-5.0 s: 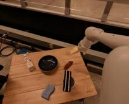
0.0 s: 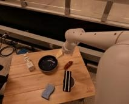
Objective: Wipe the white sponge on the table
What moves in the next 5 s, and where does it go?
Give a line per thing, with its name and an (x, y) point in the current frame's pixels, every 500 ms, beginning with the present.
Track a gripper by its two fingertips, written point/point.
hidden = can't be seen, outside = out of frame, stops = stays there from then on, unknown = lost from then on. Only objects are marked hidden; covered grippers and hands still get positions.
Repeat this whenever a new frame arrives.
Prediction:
robot gripper: (56, 58)/(68, 58) (55, 61)/(67, 61) (53, 65)/(65, 63) (51, 68)/(64, 66) (49, 71)/(62, 69) (48, 74)/(61, 71) (46, 77)/(59, 74) (44, 81)/(58, 77) (43, 84)/(57, 79) (41, 87)/(55, 82) (39, 90)/(54, 85)

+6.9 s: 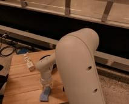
blue-grey sponge: (45, 94) (45, 94) (45, 94) (45, 94) (45, 94) (45, 94) (46, 94) (46, 94) (47, 93) (47, 91) (48, 88)
robot gripper: (44, 91)/(50, 90) (48, 85)/(49, 85) (48, 83)/(50, 83) (45, 87)/(47, 87) (36, 94)/(50, 87) (34, 99)/(49, 91) (38, 97)/(52, 90) (40, 97)/(52, 91) (43, 95)/(52, 92) (43, 92)/(52, 90) (44, 89)/(52, 86)

